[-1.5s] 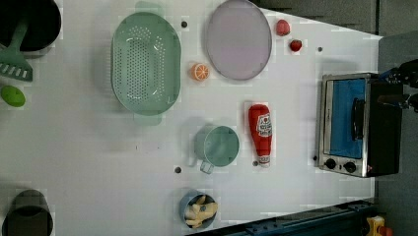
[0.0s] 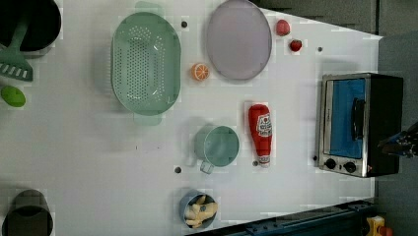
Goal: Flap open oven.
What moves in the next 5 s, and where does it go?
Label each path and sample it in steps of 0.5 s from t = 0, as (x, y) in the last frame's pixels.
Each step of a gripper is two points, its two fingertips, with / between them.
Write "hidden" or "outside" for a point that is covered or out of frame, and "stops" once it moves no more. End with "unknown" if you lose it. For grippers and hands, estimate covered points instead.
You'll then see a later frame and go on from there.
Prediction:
blue oven door with black handle: (347, 119) (347, 119) (347, 119) (347, 119) (347, 119) (345, 119) (336, 118) (319, 117) (312, 117) stops
robot gripper: (378, 145)/(379, 150) (377, 137)/(377, 141) (376, 129)/(376, 133) (368, 122)/(368, 125) (363, 121)/(363, 125) (354, 120)/(354, 124) (334, 118)/(334, 121) (307, 117)/(307, 121) (295, 113)/(295, 117) (304, 100)/(304, 105) (333, 97)/(334, 102)

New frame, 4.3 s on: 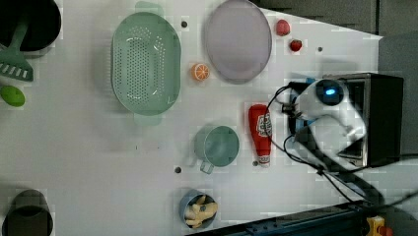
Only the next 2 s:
robot gripper: (295, 108)/(295, 112) (320, 89)/(321, 94) (356, 111)/(357, 116) (375, 122)/(376, 128) (382, 125)/(383, 130)

